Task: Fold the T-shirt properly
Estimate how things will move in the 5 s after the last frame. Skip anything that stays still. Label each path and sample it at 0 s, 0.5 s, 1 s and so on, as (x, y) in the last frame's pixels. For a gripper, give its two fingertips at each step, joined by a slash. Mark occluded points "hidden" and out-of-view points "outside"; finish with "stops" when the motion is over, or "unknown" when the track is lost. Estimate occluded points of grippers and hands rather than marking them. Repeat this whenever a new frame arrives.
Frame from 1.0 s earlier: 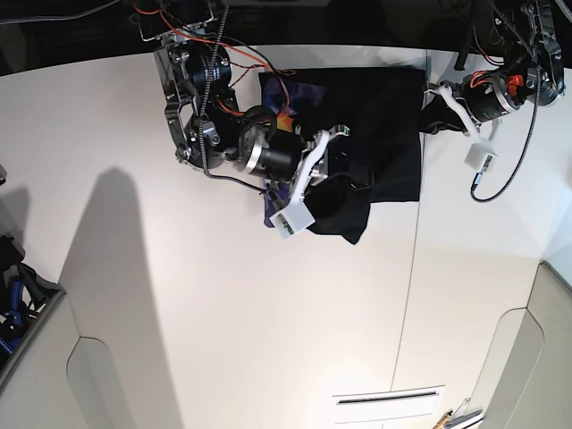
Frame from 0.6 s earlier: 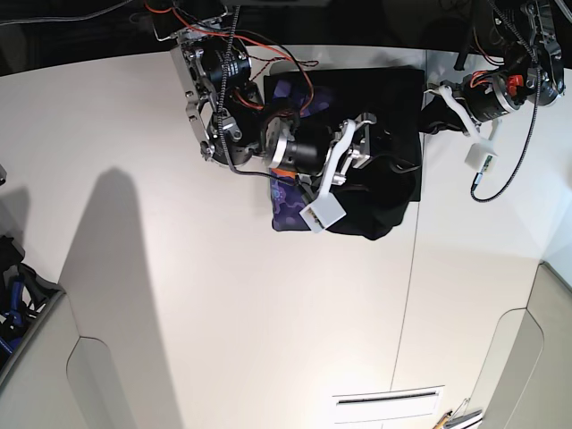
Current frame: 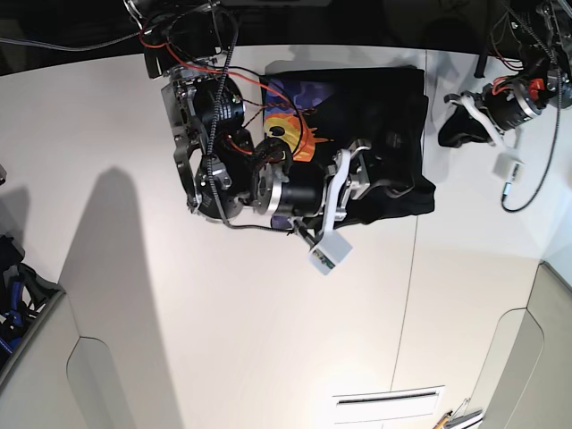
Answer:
black T-shirt with sun print: (345, 146) (341, 143) (347, 136) (360, 136) (366, 137) (287, 181) (172, 206) (117, 207) (115, 202) (113, 198) (113, 198)
left gripper: (413, 189)/(402, 166) (343, 198)/(340, 184) (309, 165)/(309, 156) (332, 178)/(327, 167) (413, 136)/(414, 127) (319, 177)/(328, 167) (198, 204)/(211, 193) (145, 207)/(156, 197) outside outside outside
right gripper: (442, 146)/(439, 139) (393, 128)/(396, 119) (405, 154)/(405, 146) (452, 227)/(448, 221) (505, 240)/(499, 234) (514, 237)/(508, 232) (514, 238)/(508, 232) (513, 238)/(508, 232) outside outside outside

